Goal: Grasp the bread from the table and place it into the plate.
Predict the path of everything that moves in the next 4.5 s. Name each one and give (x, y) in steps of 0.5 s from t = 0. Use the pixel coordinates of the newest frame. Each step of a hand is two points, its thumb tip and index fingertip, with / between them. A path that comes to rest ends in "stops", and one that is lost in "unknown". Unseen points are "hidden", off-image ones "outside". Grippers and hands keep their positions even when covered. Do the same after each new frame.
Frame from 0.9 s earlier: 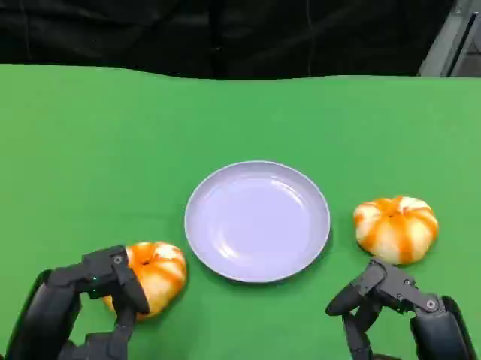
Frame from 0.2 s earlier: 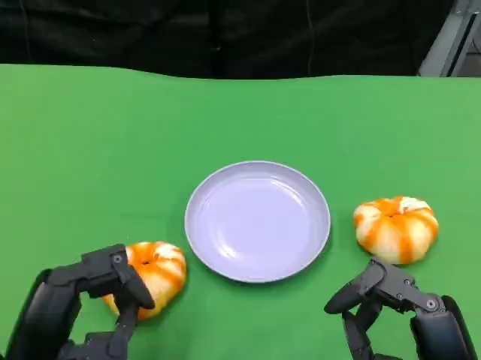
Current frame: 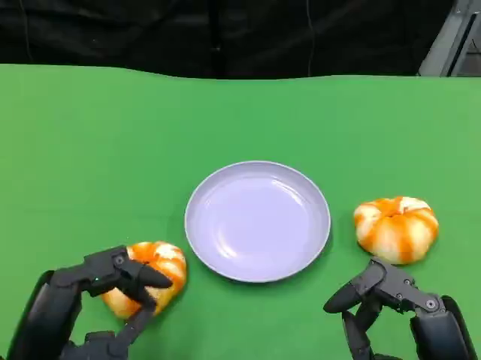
orange-striped bread roll: (144, 281) (143, 278) (141, 276) (145, 262) (161, 242) (186, 223) (225, 219) (256, 219) (252, 230) (252, 230)
left robot hand: (135, 326)/(171, 284) (138, 320)/(167, 272) (141, 315)/(164, 259) (147, 295)/(169, 241) (163, 269)/(189, 224) (186, 248)/(215, 204) (219, 246)/(254, 192) (247, 246)/(285, 182) (240, 263)/(270, 183) (213, 296)/(222, 189)
right robot hand: (346, 316)/(325, 310) (344, 316)/(324, 310) (343, 317)/(323, 310) (341, 317)/(321, 311) (339, 317)/(320, 311) (339, 316)/(320, 310) (335, 318)/(315, 312) (331, 320)/(311, 314) stops

